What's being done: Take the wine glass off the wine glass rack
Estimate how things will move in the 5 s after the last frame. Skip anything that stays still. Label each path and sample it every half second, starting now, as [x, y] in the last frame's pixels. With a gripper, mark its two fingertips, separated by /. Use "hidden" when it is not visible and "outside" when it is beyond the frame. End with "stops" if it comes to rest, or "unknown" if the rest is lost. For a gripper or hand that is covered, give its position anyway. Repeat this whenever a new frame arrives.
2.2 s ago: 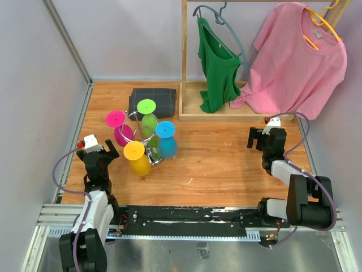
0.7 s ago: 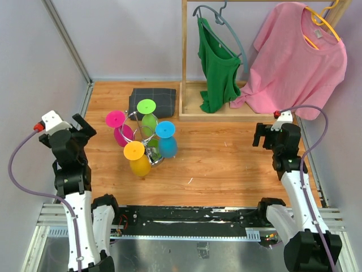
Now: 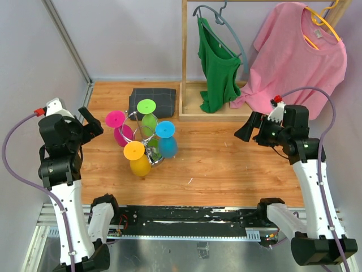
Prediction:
robot's left gripper: [77, 131]/[98, 120] [96, 138]/[111, 125] [86, 136]/[100, 121] [95, 132]/[106, 119] [107, 135]/[110, 123] [107, 128]/[108, 120] [109, 127]/[109, 122] [108, 125]/[108, 121] [110, 125]/[110, 125] [108, 121]/[108, 121] [107, 119]/[107, 119]
robot's right gripper: [236, 134]/[253, 138] [226, 140]/[241, 146] [216, 135]/[231, 141] [217, 133]/[232, 138] [219, 133]/[234, 138] [219, 133]/[234, 137] [219, 132]/[234, 137] [219, 132]/[234, 136] [220, 131]/[235, 136] [222, 133]/[238, 137] [223, 133]/[238, 137]

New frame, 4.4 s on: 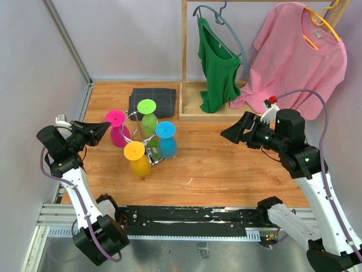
pink wine glass: [118, 130] [117, 126] [114, 123] [104, 121] [97, 91] [145, 69] [186, 92] [204, 124] [209, 148] [215, 153] [219, 154]
robot's left gripper: [109, 123]/[109, 123] [107, 120]/[107, 120] [104, 117]/[104, 117] [96, 120]/[95, 120] [82, 84]/[82, 84] [135, 70]/[135, 70] [171, 98]/[171, 99] [193, 145]/[193, 145] [186, 168]/[186, 168] [193, 169]/[192, 169] [194, 168]/[194, 169]
robot's right gripper: [222, 133]/[237, 137] [223, 133]/[238, 137] [224, 133]/[239, 138] [225, 133]/[240, 138] [224, 133]/[239, 137] [237, 124]/[255, 127] [243, 119]/[263, 123] [248, 111]/[270, 112] [232, 125]/[249, 127] [221, 148]/[235, 145] [219, 149]/[222, 148]

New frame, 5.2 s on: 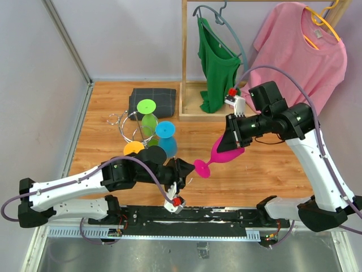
pink wine glass: [221, 155] [257, 140] [263, 134] [257, 136] [252, 135] stops
robot's left gripper: [195, 167]/[193, 169] [192, 75]/[205, 102] [98, 44]/[128, 54] [102, 106]/[125, 110] [101, 117]/[124, 122] [99, 122]/[122, 127] [100, 124]/[123, 127] [93, 81]/[120, 88] [78, 54]/[100, 54] [121, 81]/[127, 75] [130, 99]/[132, 92]
robot's right gripper: [218, 151]/[219, 150] [251, 131]/[252, 131] [259, 133]/[260, 133] [249, 133]/[250, 133] [244, 132]/[248, 132] [240, 127]/[258, 129] [247, 116]/[269, 119] [250, 122]/[274, 124] [251, 129]/[275, 131] [256, 141]/[281, 142] [255, 147]/[279, 149]

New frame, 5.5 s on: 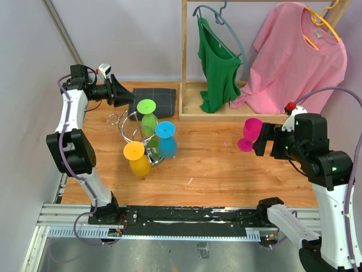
robot's left gripper: [134, 101]/[136, 96] [138, 103]/[140, 98] [139, 103]/[140, 99] [139, 104]/[140, 103] [140, 104]/[140, 103] [139, 103]/[139, 103] [139, 104]/[139, 102] [136, 105]/[137, 103] stops

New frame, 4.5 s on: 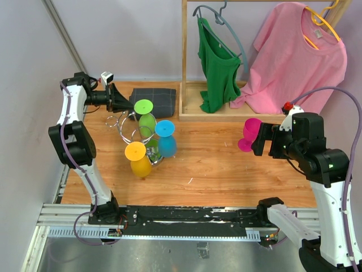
green wine glass: [146, 118] [147, 117] [148, 116] [145, 115] [143, 113] [141, 112] [141, 109] [146, 105] [156, 97] [167, 87] [178, 76]
robot's left gripper: [133, 108]/[133, 105] [135, 108]/[136, 105] [136, 107]/[136, 107] [134, 104]/[134, 104] [134, 103]/[134, 103] [128, 101]/[128, 101] [128, 98]/[128, 97] [136, 95]/[136, 95] [127, 90]/[127, 90] [118, 65]/[118, 65] [163, 87]/[163, 87]
robot's right gripper: [253, 145]/[277, 147] [252, 144]/[276, 146] [252, 144]/[276, 146] [252, 144]/[276, 146] [251, 145]/[275, 147] [251, 146]/[275, 147] [251, 146]/[275, 147] [252, 147]/[275, 149] [252, 148]/[276, 150] [253, 147]/[277, 148] [249, 136]/[272, 136]

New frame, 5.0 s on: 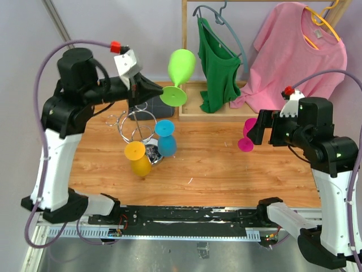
green wine glass: [179, 75] [167, 86] [172, 106] [188, 127] [197, 135] [199, 135] [204, 131] [243, 116] [291, 118] [290, 130] [283, 134]
robot's left gripper: [162, 89]/[162, 89] [158, 111]/[158, 111] [152, 133]/[152, 133] [163, 148]/[163, 148] [171, 150]/[171, 150] [172, 149]/[171, 149] [173, 145]/[172, 146] [182, 94]/[180, 109] outside/[150, 16] [84, 27]/[122, 38] [76, 30]/[114, 41]
robot's right gripper: [248, 134]/[272, 134] [248, 109]/[271, 107] [235, 96]/[254, 95] [226, 95]/[241, 95] [208, 119]/[221, 116] [195, 135]/[209, 131] [198, 132]/[199, 132] [242, 106]/[242, 106] [291, 112]/[292, 112] [282, 129]/[282, 129] [276, 129]/[277, 129]

